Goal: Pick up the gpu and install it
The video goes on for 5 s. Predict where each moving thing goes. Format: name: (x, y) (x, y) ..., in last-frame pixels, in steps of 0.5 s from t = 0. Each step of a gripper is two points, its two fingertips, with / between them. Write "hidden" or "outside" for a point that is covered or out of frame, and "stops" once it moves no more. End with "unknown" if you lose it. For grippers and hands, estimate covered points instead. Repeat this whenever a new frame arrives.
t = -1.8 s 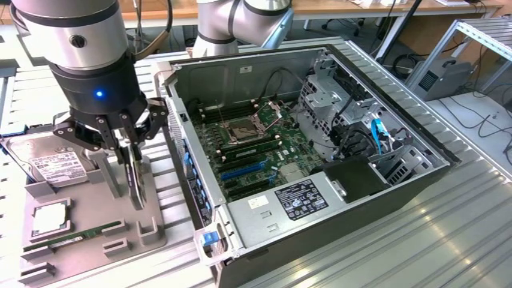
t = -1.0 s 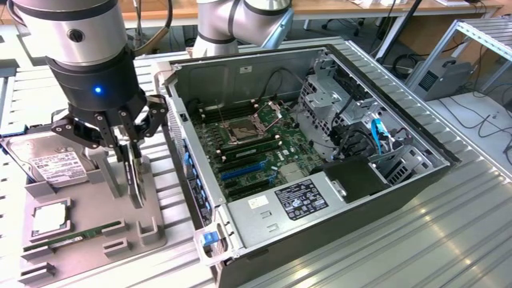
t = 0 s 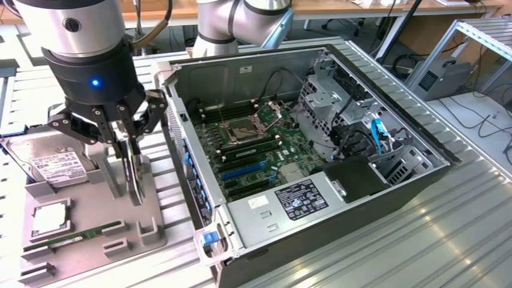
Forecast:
graphics card: (132, 166) (131, 165) (131, 163) (130, 161) (129, 159) (128, 157) (128, 155) (127, 153) (126, 151) (125, 148) (124, 145)
gripper: (136, 150)/(123, 153) (135, 148)/(122, 151) (135, 147)/(122, 150) (134, 145)/(121, 148) (134, 143)/(120, 146) (133, 141)/(120, 144) (132, 140)/(119, 142) (132, 138)/(118, 140) (131, 135)/(117, 138) (131, 133)/(117, 136) (130, 131)/(116, 134)

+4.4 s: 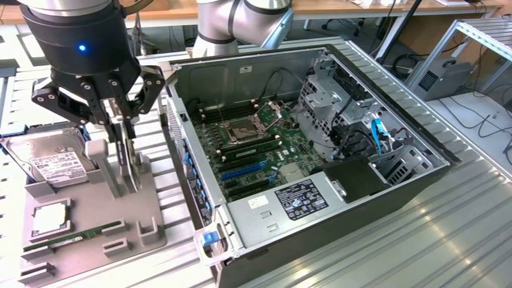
graphics card: (126, 149) (125, 146) (124, 143) (123, 140) (122, 137) (121, 135) (120, 132) (119, 130) (118, 127) (122, 126) (127, 125)
gripper: (131, 134)/(117, 137) (130, 131)/(116, 134) (129, 129)/(115, 132) (128, 126)/(114, 129) (127, 124)/(113, 127) (127, 121)/(112, 124) (125, 116)/(110, 119) (125, 114)/(109, 117) (125, 114)/(109, 117) (126, 114)/(111, 117) (134, 112)/(119, 115)

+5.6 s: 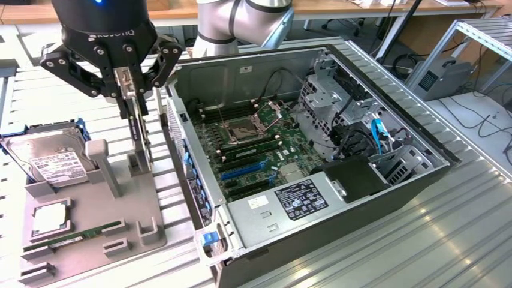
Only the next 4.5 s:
graphics card: (135, 124) (142, 123) (150, 121) (160, 120) (168, 118) (175, 116) (182, 115) (189, 113) (197, 112) (204, 111)
gripper: (143, 111)/(128, 113) (150, 109)/(135, 112) (157, 108)/(143, 111) (164, 107)/(150, 109) (171, 105)/(157, 107) (177, 104)/(164, 106) (183, 102)/(170, 105) (190, 101)/(177, 104) (196, 100)/(184, 102) (202, 99)/(190, 101)

